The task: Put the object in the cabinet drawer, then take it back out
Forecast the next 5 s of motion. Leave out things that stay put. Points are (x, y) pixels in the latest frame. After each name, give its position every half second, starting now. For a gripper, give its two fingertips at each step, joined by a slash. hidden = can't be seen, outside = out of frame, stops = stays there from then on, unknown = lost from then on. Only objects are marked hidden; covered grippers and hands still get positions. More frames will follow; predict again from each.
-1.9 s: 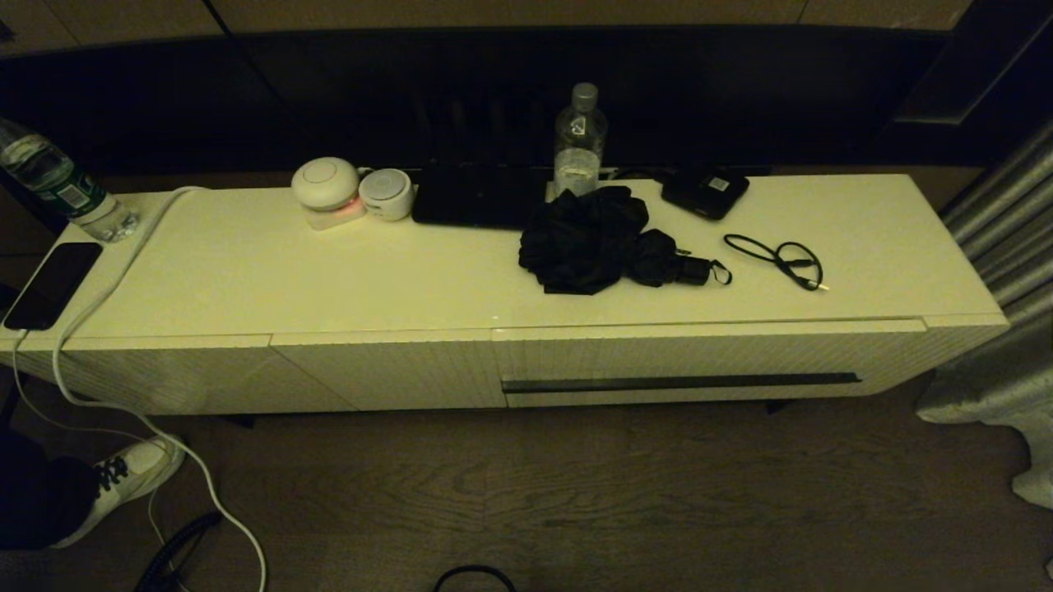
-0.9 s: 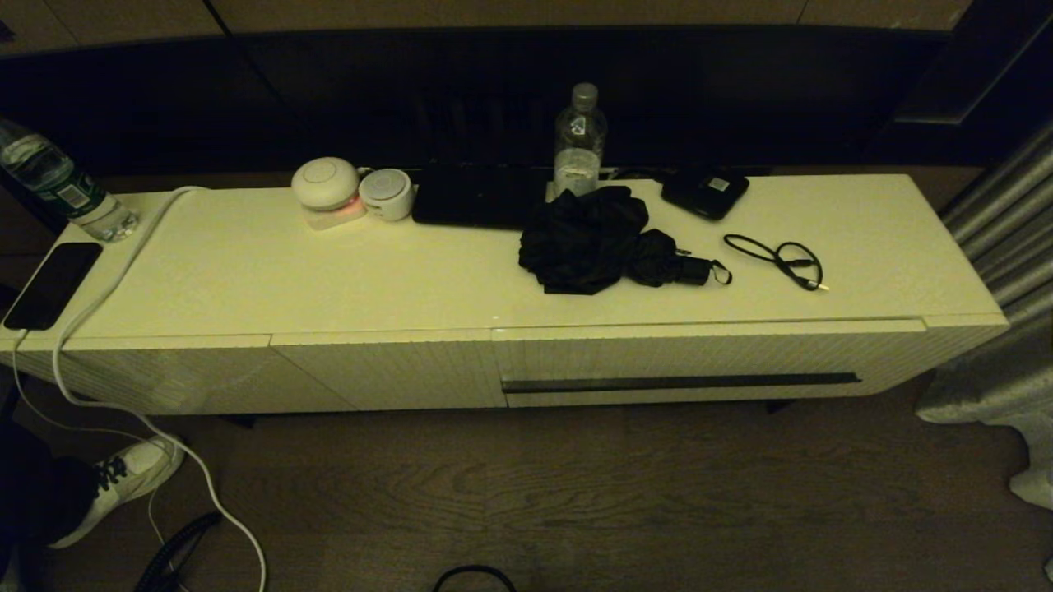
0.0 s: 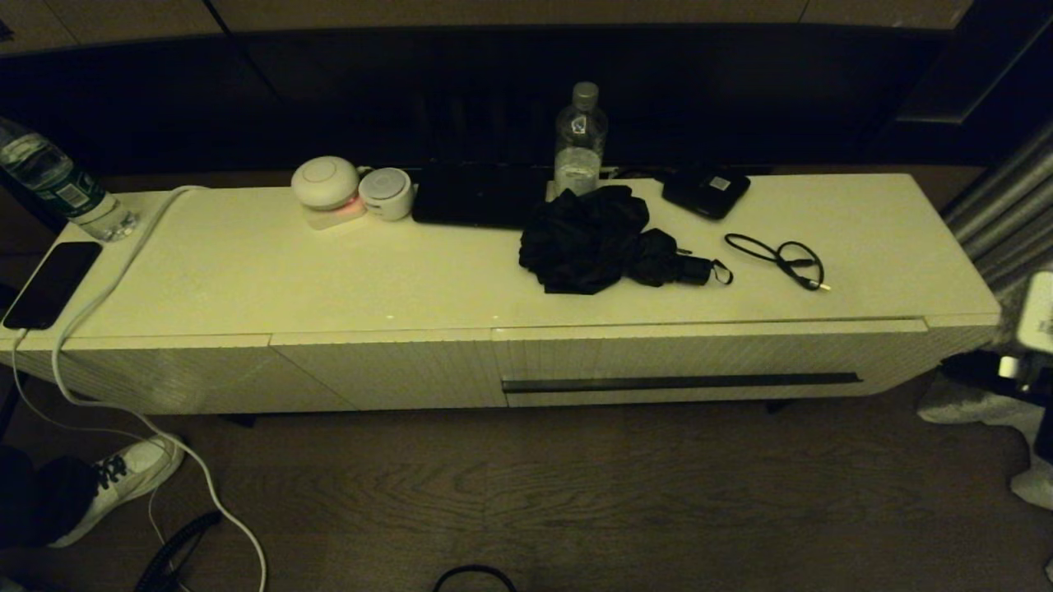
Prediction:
robot's right gripper: (944, 369)/(945, 367) (833, 405)/(833, 403) (776, 461)/(776, 459) (757, 457)/(757, 455) (755, 503)/(751, 466) (736, 509)/(728, 444) (719, 492)/(713, 423) (712, 474)/(710, 405) (708, 463)/(707, 396) (700, 451)/(702, 387) (703, 445)/(705, 381)

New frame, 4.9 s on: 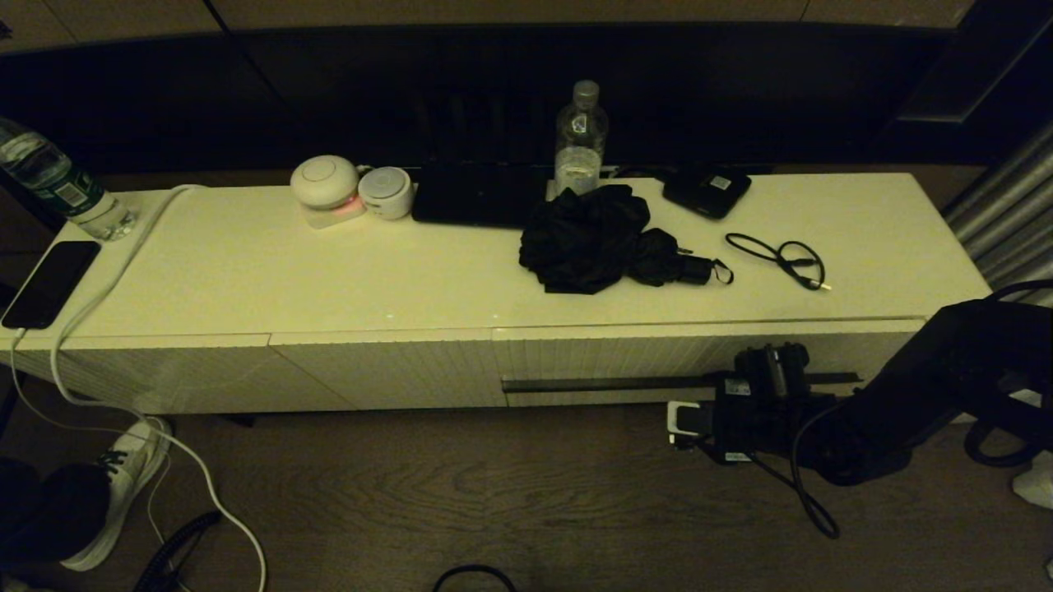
robot's right gripper: (702, 446)/(705, 381) (701, 438)/(705, 374) (699, 436)/(703, 374) (701, 437)/(705, 376) (703, 450)/(706, 388) (712, 473)/(712, 407) (722, 504)/(720, 432) (735, 536)/(732, 454) (756, 490)/(757, 440) (767, 395)/(768, 393) (742, 366)/(742, 365)

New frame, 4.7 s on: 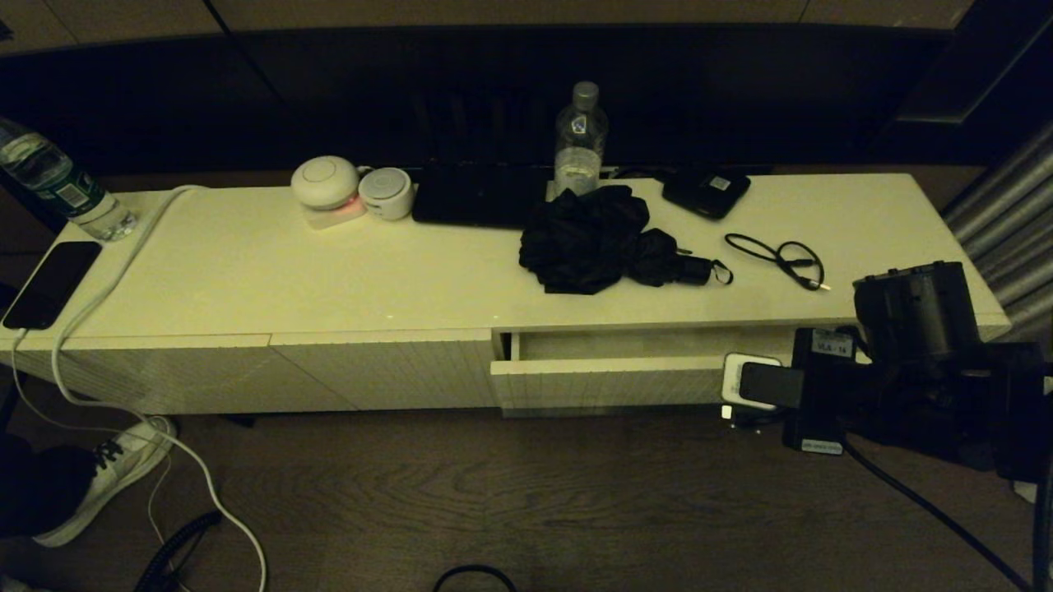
white cabinet drawer: (704, 368) (704, 368) (704, 368) (704, 368) (704, 368) (706, 371) (709, 380) (712, 391) (716, 404) (720, 415) (723, 424)
robot's right gripper: (759, 384)/(759, 382) (737, 361)/(738, 359) (732, 351)/(733, 349) (724, 344)/(724, 342) (719, 342)/(719, 341) (723, 359)/(724, 358) (722, 379)/(722, 378) (719, 406)/(720, 404) (738, 444)/(738, 442) (754, 474)/(754, 472) (758, 503)/(758, 501)

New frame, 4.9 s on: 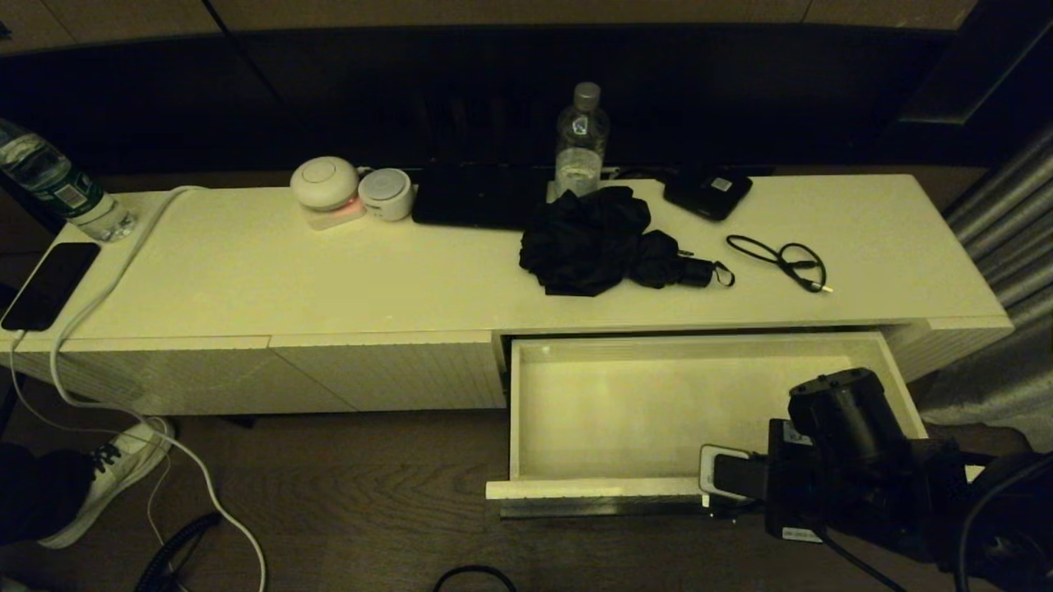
robot's right gripper: (755, 496)/(755, 494) (767, 517)/(767, 515) (756, 458)/(756, 456) (773, 391)/(779, 367) (732, 330)/(751, 260) (689, 303)/(710, 223) (668, 325)/(689, 254) (652, 299)/(678, 231) (637, 273)/(666, 206) (634, 267)/(663, 203) (639, 278)/(666, 215)

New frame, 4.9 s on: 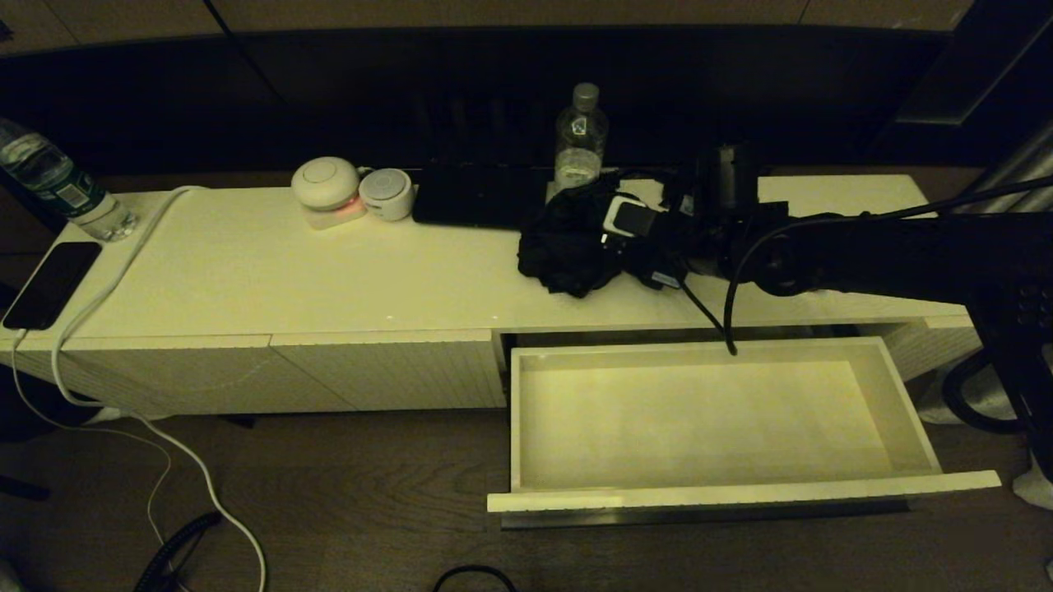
black folded umbrella: (605, 240) (607, 239) (609, 238) (616, 242) (642, 263) (678, 297) (687, 339) (686, 366) (676, 374) (680, 388) (694, 395)
robot's right gripper: (638, 276)/(666, 213) (649, 273)/(662, 241) (650, 272)/(663, 245) (659, 271)/(671, 243) (694, 293)/(706, 261) (743, 321)/(754, 286) (762, 371)/(770, 331) (758, 404)/(764, 368) (718, 389)/(724, 359) (723, 413)/(728, 386) (759, 424)/(765, 400)

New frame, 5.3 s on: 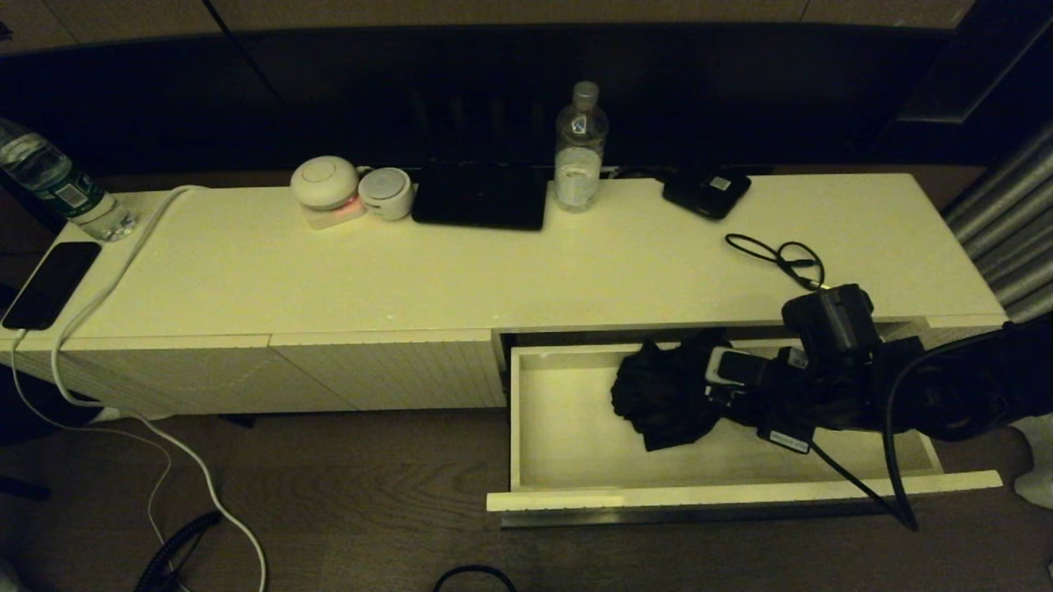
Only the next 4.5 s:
robot's right gripper: (751, 412)/(757, 390) (750, 403)/(757, 376) (757, 404)/(772, 347) (819, 369)/(861, 295) (855, 337)/(937, 279) (825, 310)/(920, 297) (796, 315)/(870, 317) (791, 289)/(860, 288) (788, 288)/(855, 285) (780, 271)/(846, 267)

